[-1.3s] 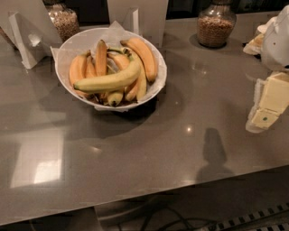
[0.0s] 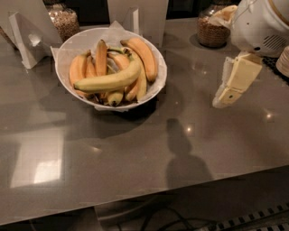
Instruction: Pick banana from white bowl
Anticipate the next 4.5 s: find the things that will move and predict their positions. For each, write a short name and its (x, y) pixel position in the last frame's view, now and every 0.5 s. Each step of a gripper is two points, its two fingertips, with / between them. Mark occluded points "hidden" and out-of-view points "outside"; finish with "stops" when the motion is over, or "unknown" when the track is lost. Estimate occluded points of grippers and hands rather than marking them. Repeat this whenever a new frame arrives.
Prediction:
yellow-green banana: (113, 80) (113, 80) (113, 80) (113, 80) (113, 80) (112, 79) (114, 81) (116, 83) (114, 76) (125, 72)
robot gripper: (210, 21)/(216, 106) (168, 7)/(189, 91) (149, 4)/(176, 87) (135, 10)/(165, 91) (116, 32)/(140, 90) (103, 51)/(121, 88) (101, 58)/(120, 94) (102, 67)/(119, 96) (111, 69)/(118, 89) (121, 64)/(128, 85)

